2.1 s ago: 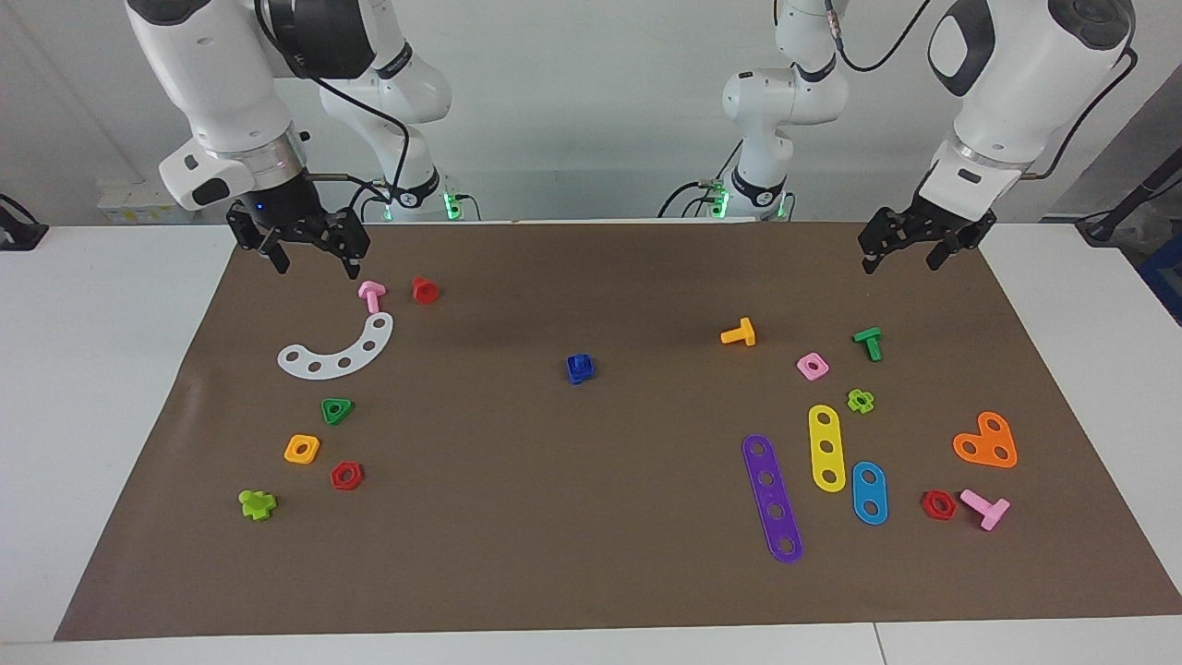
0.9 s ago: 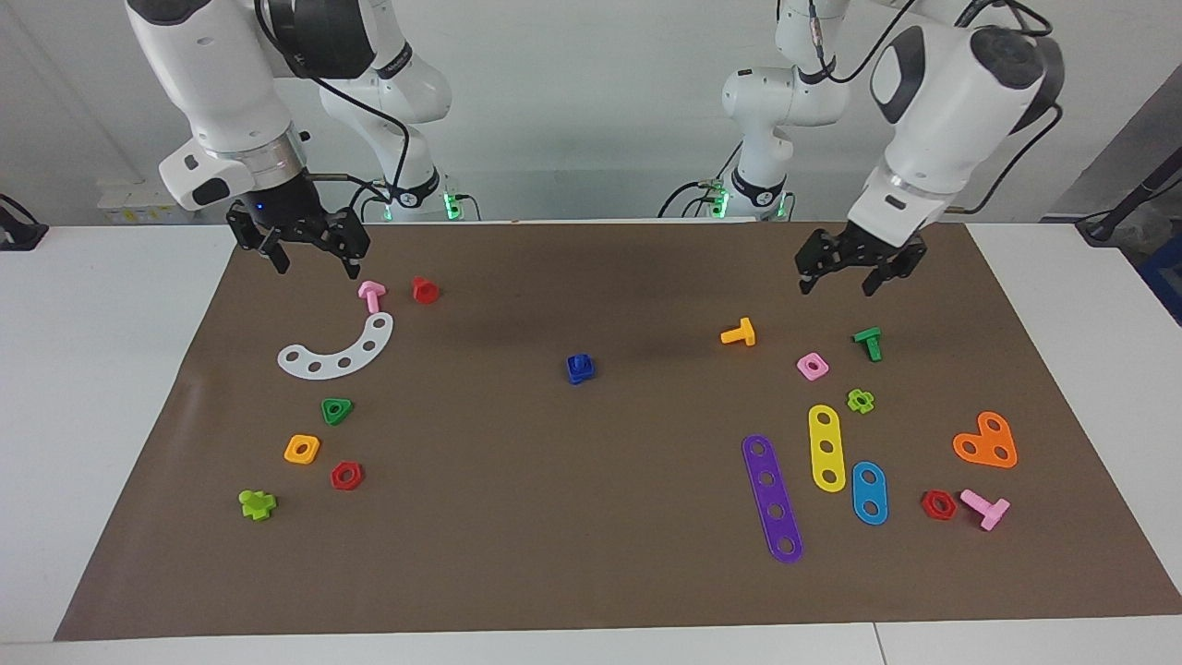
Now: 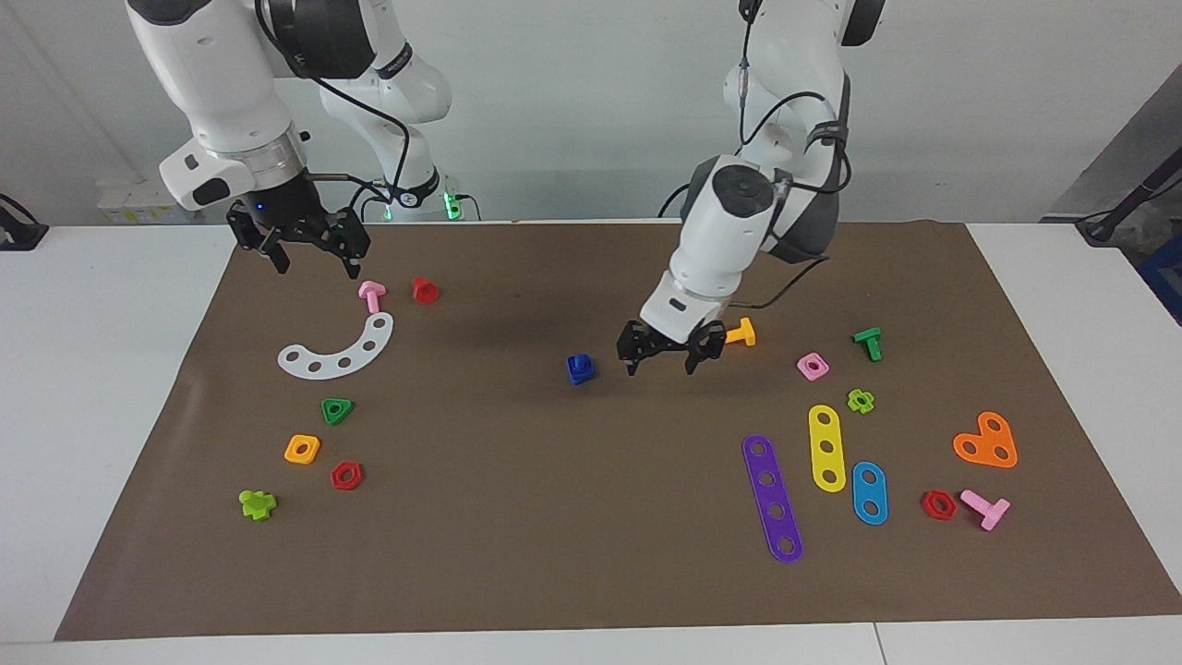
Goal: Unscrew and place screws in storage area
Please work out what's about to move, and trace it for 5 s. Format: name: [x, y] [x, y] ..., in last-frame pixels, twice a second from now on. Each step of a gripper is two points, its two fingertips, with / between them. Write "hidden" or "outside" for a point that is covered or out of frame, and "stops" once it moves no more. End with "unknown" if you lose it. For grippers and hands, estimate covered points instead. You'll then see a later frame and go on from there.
blue square nut: [580, 366] [580, 366] [580, 366] [581, 366] [582, 365] [583, 362] [616, 369] [696, 393] [757, 396] stops
robot's left gripper: [583, 373]/[635, 372] [560, 367]/[608, 368] [560, 370]/[603, 371] [566, 374]/[604, 375] [566, 372]/[593, 373] [569, 371]/[593, 372] [582, 359]/[608, 359] [721, 404]/[747, 401] [775, 400]/[799, 400] [762, 395]/[786, 395] [760, 395]/[809, 394]
robot's right gripper: [285, 267]/[351, 272] [285, 267]/[351, 272] [285, 267]/[351, 272] [285, 267]/[351, 272] [285, 267]/[351, 272] [285, 267]/[351, 272] [285, 267]/[351, 272] [285, 267]/[351, 272] [286, 266]/[351, 272] [324, 276]/[389, 280] [469, 297]/[525, 303]

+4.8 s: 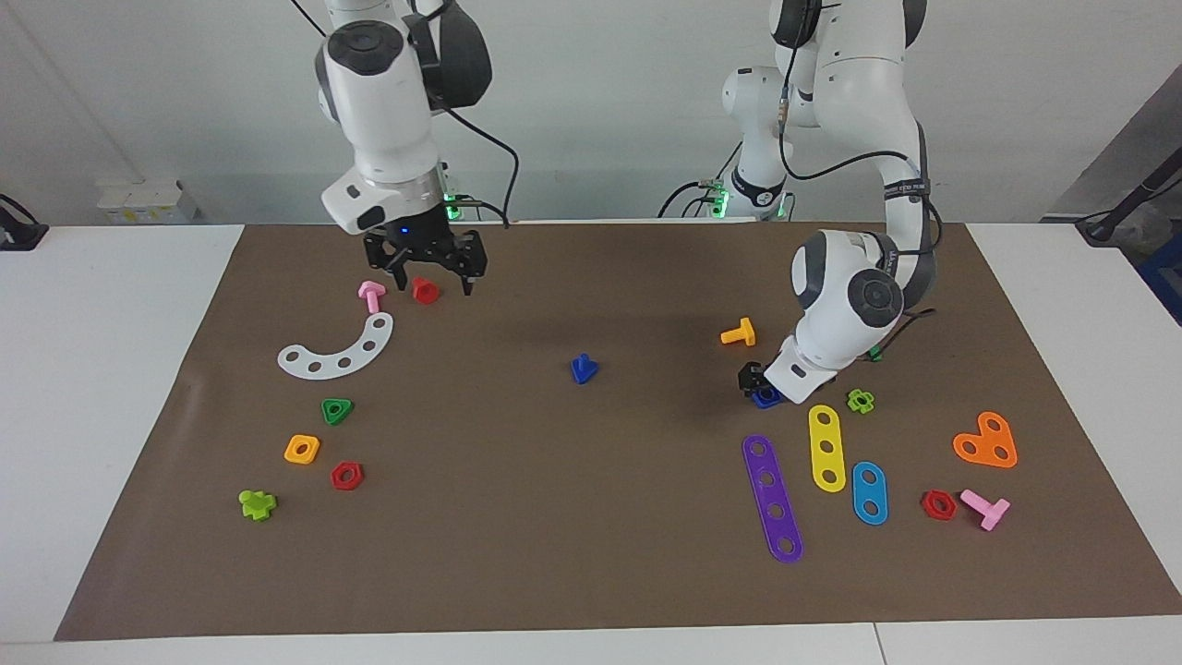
blue triangular-head screw: [584, 369] [584, 369] [584, 369] [584, 369] [582, 369] [555, 373] [453, 392] [402, 407] [394, 407] stops
robot's left gripper: [751, 393]/[791, 393] [809, 385]/[859, 382] [848, 314]/[902, 311] [869, 250]/[927, 246] [868, 255]/[928, 251] [876, 262]/[937, 259] [879, 264]/[940, 261] [899, 245]/[964, 242] [905, 239]/[971, 235] [895, 249]/[959, 246] [894, 251]/[957, 247]
robot's right gripper: [405, 285]/[465, 290] [514, 320]/[566, 325] [546, 354]/[592, 356] [562, 363]/[602, 363] [576, 366]/[587, 366] [547, 368]/[558, 369] [444, 383]/[455, 386] [393, 403]/[404, 404] [385, 400]/[395, 401] [348, 395]/[395, 398] [302, 352]/[363, 358]

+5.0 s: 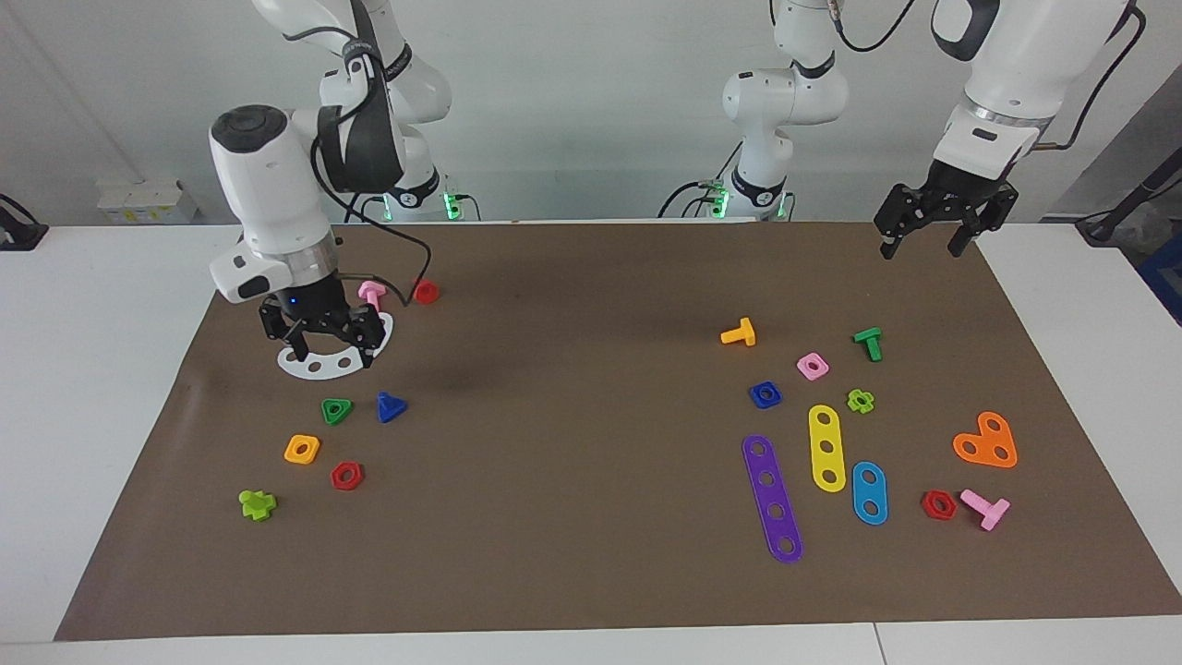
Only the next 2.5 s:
robot's right gripper: [300, 346]/[361, 353] [274, 264]/[342, 271] [275, 245]/[342, 253] [281, 246]/[347, 254] stops

